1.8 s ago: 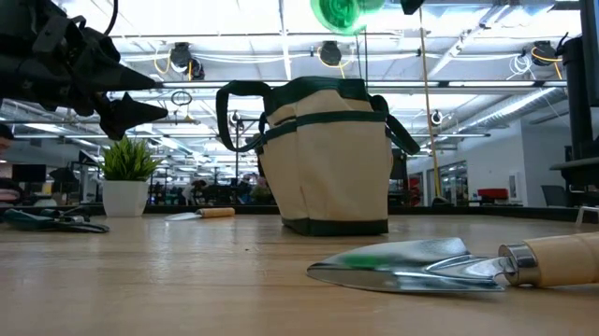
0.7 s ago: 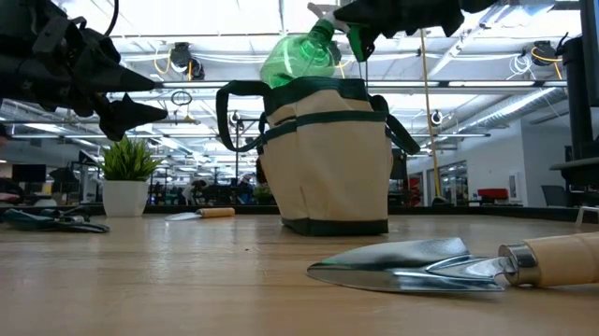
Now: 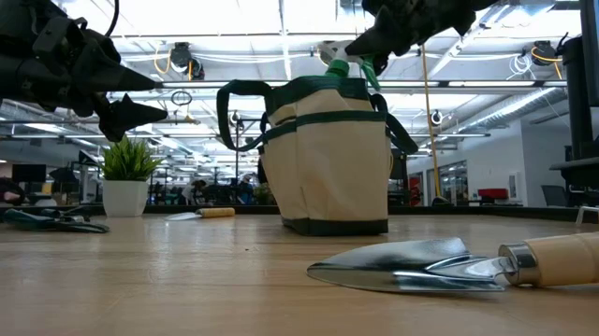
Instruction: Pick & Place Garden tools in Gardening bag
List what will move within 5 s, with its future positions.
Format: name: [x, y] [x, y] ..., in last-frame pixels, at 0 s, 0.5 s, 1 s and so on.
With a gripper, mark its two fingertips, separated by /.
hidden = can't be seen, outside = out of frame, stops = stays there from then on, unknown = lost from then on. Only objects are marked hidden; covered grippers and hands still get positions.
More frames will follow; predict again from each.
robot's left gripper: [168, 115]/[155, 86] [168, 113]/[155, 83] [168, 113]/[155, 83] [168, 113]/[155, 83] [168, 113]/[155, 83] [168, 113]/[155, 83] [168, 112]/[154, 82] [168, 111]/[154, 80] [169, 108]/[154, 77] [170, 103]/[156, 72] [170, 104]/[156, 71]
robot's right gripper: [345, 62]/[344, 65] [352, 73]/[350, 76] [347, 96]/[345, 99] [345, 98]/[342, 101] [345, 96]/[342, 99] [339, 90]/[335, 95] [333, 97]/[333, 97] [337, 127]/[337, 127] [330, 105]/[330, 105] [338, 79]/[338, 79] [352, 56]/[352, 56]

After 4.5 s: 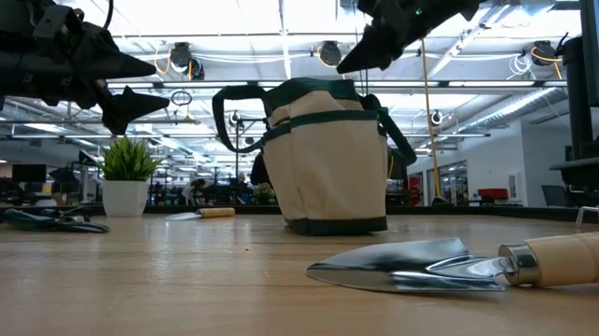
robot's left gripper: [170, 103]/[156, 72] [170, 104]/[156, 71] [170, 104]/[156, 72] [170, 104]/[156, 72] [170, 104]/[155, 71] [169, 105]/[155, 70] [169, 109]/[154, 77] [168, 113]/[153, 84] stops
robot's right gripper: [338, 79]/[338, 79] [352, 56]/[352, 56] [396, 63]/[396, 63] [419, 49]/[419, 49] [487, 66]/[487, 66] [553, 95]/[552, 95] [572, 125]/[551, 127] outside outside outside/[573, 162] outside

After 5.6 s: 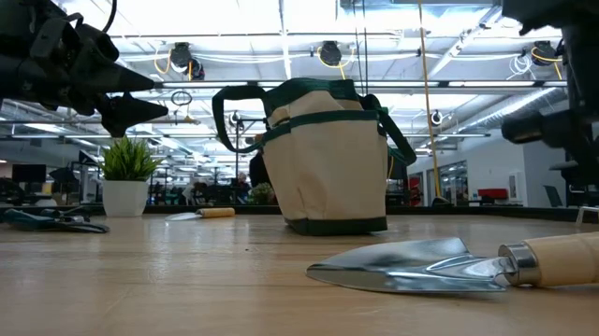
hand rake with wooden handle: hidden hidden hidden hidden hidden hidden hidden [314, 23] [298, 64] [300, 89] [301, 103]
robot's right gripper: outside outside outside outside outside outside outside outside [283, 47]/[284, 52] [289, 77]/[291, 81] [288, 85]/[289, 89]

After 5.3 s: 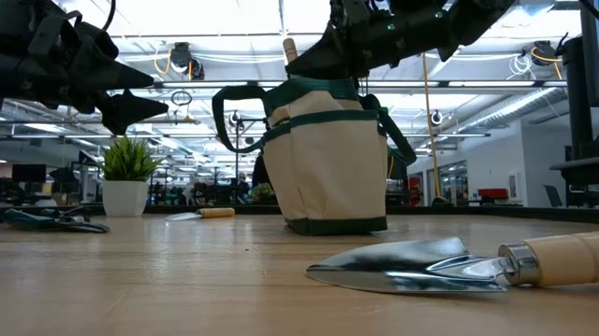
hand rake with wooden handle: [300, 101] [291, 122] [296, 136] stops
beige and green tote bag: [323, 156] [325, 157] [334, 157] stops
robot's left gripper: [169, 109]/[153, 83] [169, 109]/[153, 83] [169, 109]/[153, 83] [169, 109]/[153, 83] [169, 109]/[153, 84] [170, 101]/[155, 70] [171, 95]/[157, 57] [171, 96]/[158, 56] [176, 96]/[173, 58] [181, 123]/[199, 106] [195, 146]/[217, 140]
robot's right gripper: [287, 83]/[288, 87] [273, 107]/[275, 112] [278, 125]/[280, 129] [283, 117]/[286, 120] [296, 117]/[299, 122] [279, 65]/[282, 70] [305, 30]/[305, 31] [361, 7]/[361, 7] [381, 25]/[381, 25] [383, 22]/[383, 22] [384, 20]/[384, 20]

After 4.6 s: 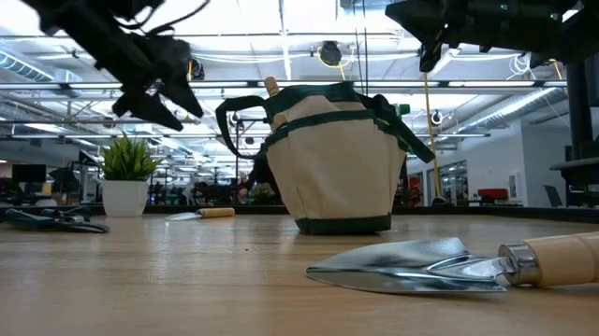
robot's left gripper: [185, 128]/[204, 115] [195, 150]/[217, 145] [195, 176]/[219, 173] [199, 196]/[223, 193] [200, 199]/[224, 196] [203, 202]/[228, 200] [209, 216]/[235, 216] [209, 210]/[233, 213] [212, 209]/[236, 212] [219, 209]/[234, 210] [220, 211]/[227, 212]
robot's right gripper: [384, 21]/[384, 21] [384, 20]/[384, 20] [383, 23]/[383, 23] [385, 58]/[385, 58] [418, 58]/[418, 58] [423, 60]/[423, 60] stops

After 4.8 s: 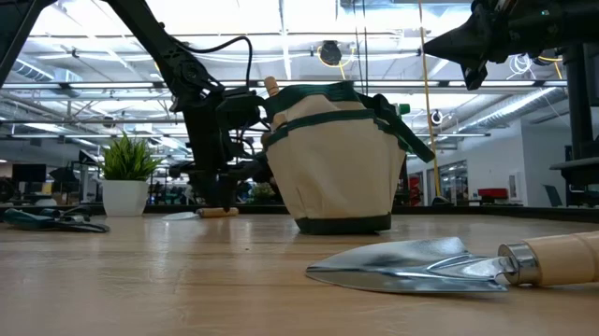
narrow trowel with wooden handle: [200, 214] [204, 214] [208, 214] [201, 205] [195, 166] [212, 92] [241, 8] hidden hidden hidden hidden
robot's left gripper: [220, 209]/[229, 210] [220, 222]/[227, 223] [219, 224]/[225, 225] [218, 213]/[223, 214] [215, 175]/[221, 175] [241, 97]/[246, 93] [269, 5]/outside outside outside outside outside

